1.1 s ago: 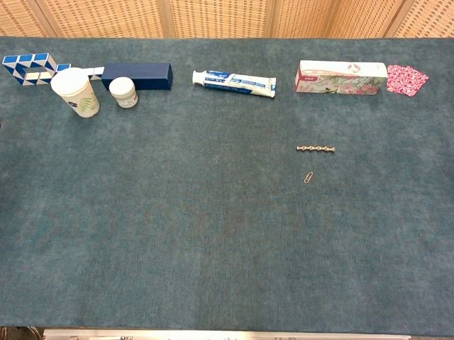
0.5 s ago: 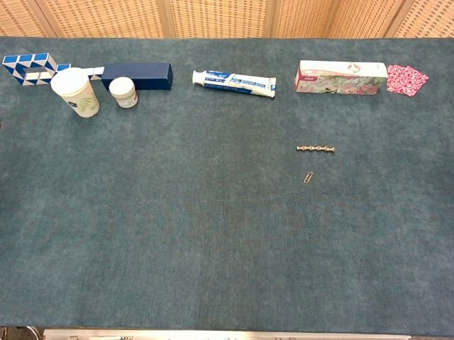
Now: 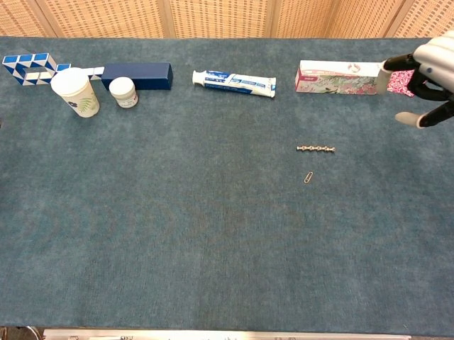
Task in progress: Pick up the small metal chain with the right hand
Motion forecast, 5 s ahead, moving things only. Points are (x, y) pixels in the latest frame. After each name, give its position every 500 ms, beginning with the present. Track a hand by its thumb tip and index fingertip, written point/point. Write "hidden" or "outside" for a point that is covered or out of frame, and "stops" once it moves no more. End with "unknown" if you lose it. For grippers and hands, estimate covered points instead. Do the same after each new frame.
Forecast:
small metal chain: (316, 149) (316, 149) (316, 149) (316, 149) (315, 149) (314, 148) (315, 147) (316, 147) (320, 144) (322, 142) (326, 142)
right robot hand: (398, 117)/(381, 91) (339, 134)/(327, 116) (322, 139)/(316, 127) (315, 146)/(310, 134) (309, 151)/(306, 139) (303, 153)/(301, 142) (304, 150)/(303, 141) (305, 149)/(305, 141) (310, 147)/(309, 139) (311, 144)/(310, 136) (316, 145)/(314, 135)

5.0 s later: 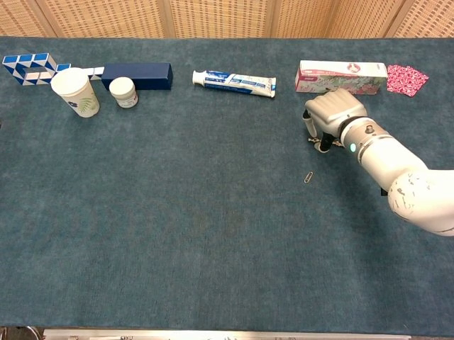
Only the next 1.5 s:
small metal chain: (326, 142) (322, 142) (317, 145) (315, 144)

